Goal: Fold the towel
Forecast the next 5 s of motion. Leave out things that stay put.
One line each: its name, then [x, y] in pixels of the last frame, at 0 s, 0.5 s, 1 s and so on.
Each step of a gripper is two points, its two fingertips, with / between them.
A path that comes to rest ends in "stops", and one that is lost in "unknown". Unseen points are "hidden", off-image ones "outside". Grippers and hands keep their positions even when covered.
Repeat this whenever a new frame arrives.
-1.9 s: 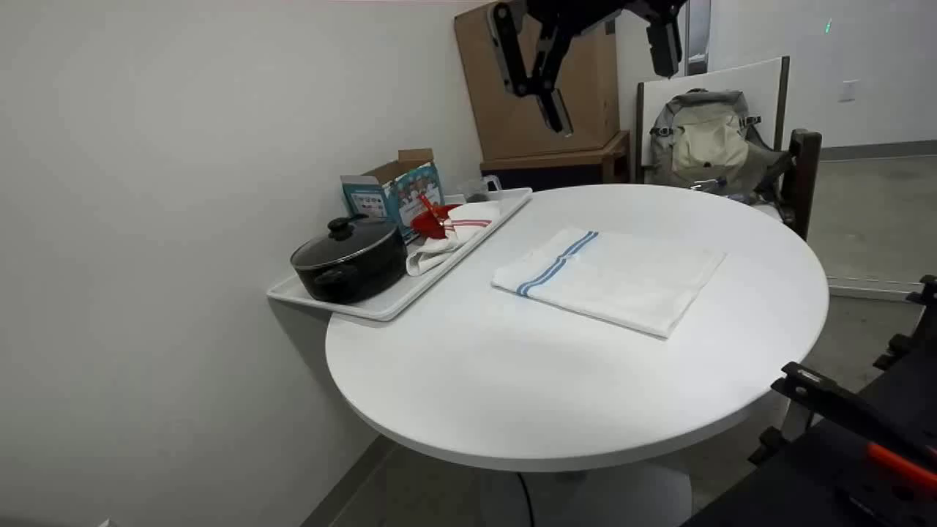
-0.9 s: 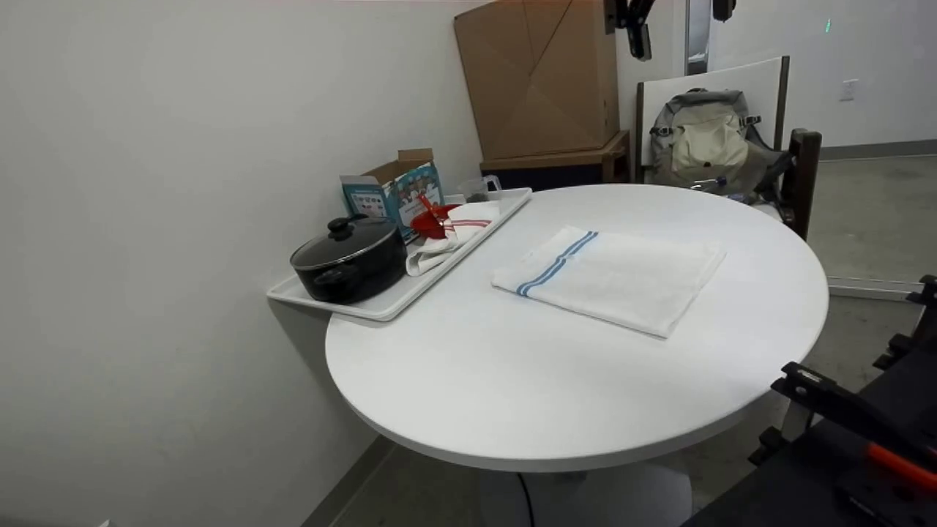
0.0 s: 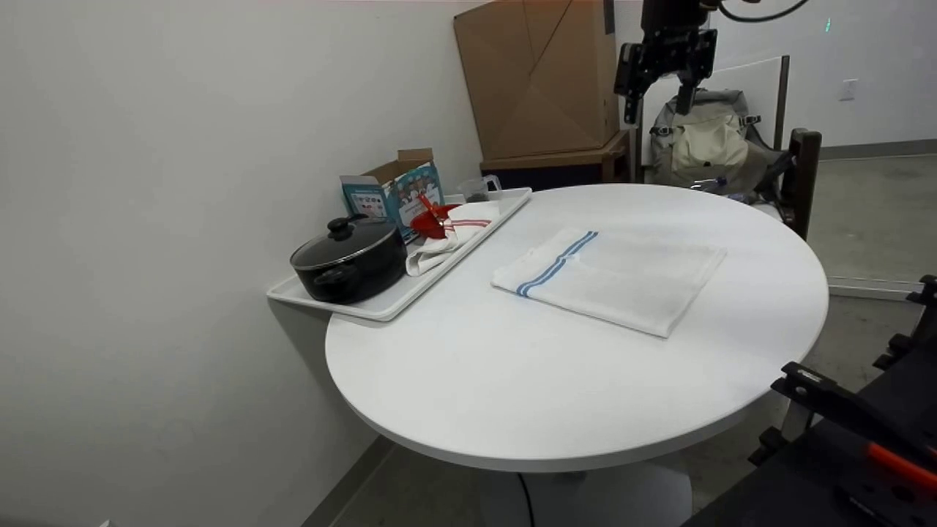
gripper: [681, 114]/[635, 127] [709, 160]/[657, 165] [735, 180]/[679, 185] [743, 195]/[687, 200] [757, 207]/[699, 216] [753, 218]/[698, 228] [737, 231]/[686, 241] [742, 242]/[688, 254] [745, 242]/[691, 255] [754, 243]/[701, 257] [737, 248]/[709, 255]

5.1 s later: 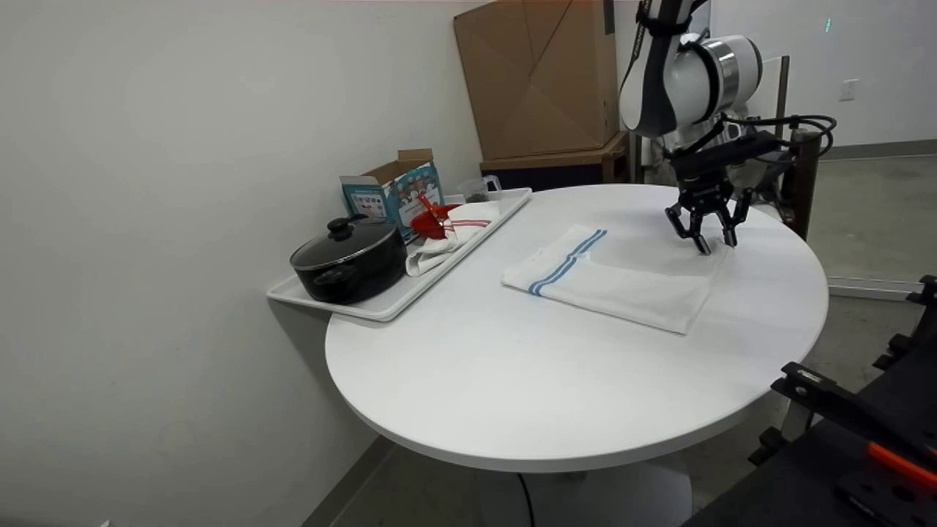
white towel with blue stripes: [624, 274] [622, 274] [619, 272] [615, 264] [599, 281] [594, 326] stops
gripper: [733, 249]/[709, 255] [714, 253]/[711, 253] [688, 237]/[684, 238] [646, 193]/[642, 193] [572, 220]/[568, 221] [560, 321]/[555, 324] [647, 287]/[626, 322] [655, 240]/[628, 296] [655, 255]/[606, 299] [657, 279]/[607, 320] [689, 308]/[632, 347]

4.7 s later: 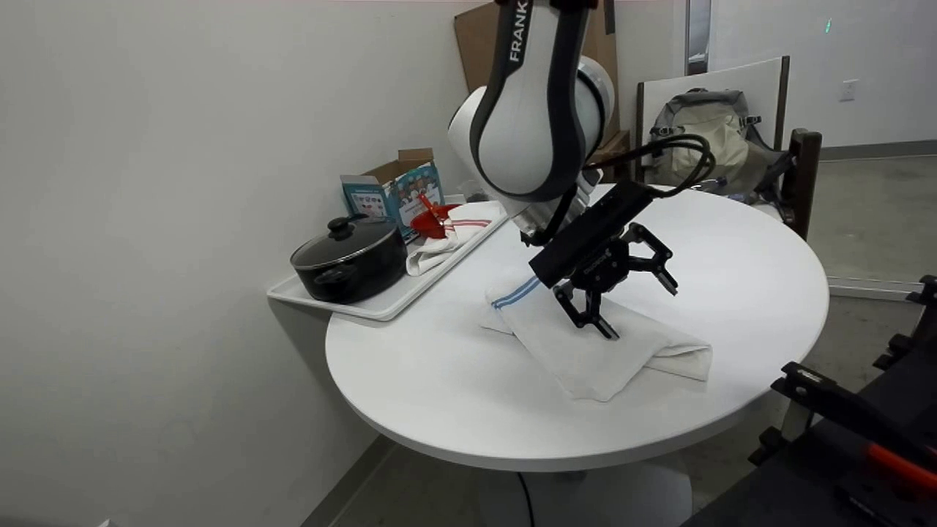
white towel with blue stripes: [593, 334] [601, 331] [610, 329] [618, 326] [620, 322] [650, 311] [677, 285] [703, 258] [720, 232] [674, 214] [626, 216]
gripper: [670, 293]/[618, 334] [707, 318]/[648, 356] [720, 336]/[688, 352] [699, 331]/[697, 331] [696, 317]/[692, 318] [736, 273]/[732, 274] [761, 225]/[756, 226] [762, 176]/[757, 176] [751, 140]/[746, 139] [664, 121]/[660, 121] [606, 142]/[603, 142]

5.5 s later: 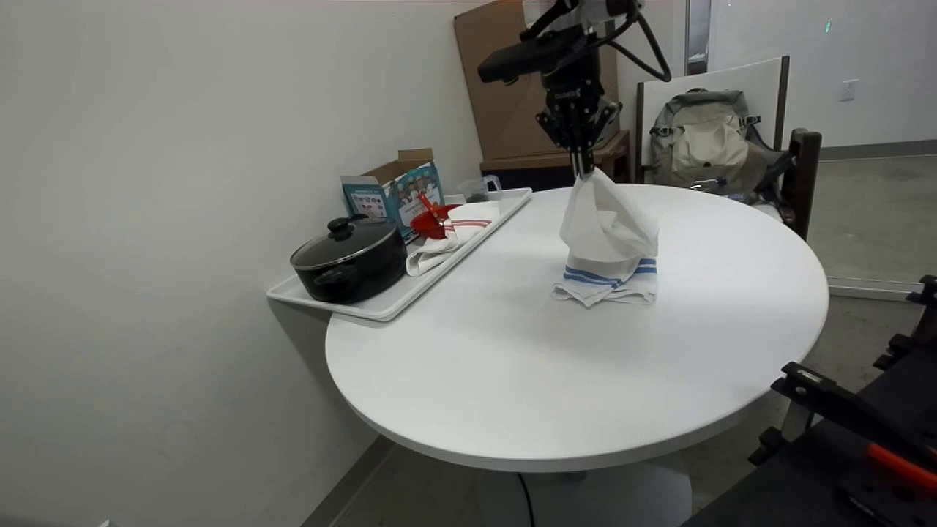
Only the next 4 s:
white towel with blue stripes: [609, 244] [606, 257] [609, 268] [607, 272] stops
gripper: [586, 176]/[583, 176] [576, 212]/[574, 212] [581, 251]/[578, 251] [578, 269]/[576, 269] [569, 281]/[557, 281] [564, 257]/[529, 259] [638, 187]/[579, 207] [747, 77]/[677, 123] [750, 7]/[690, 58]

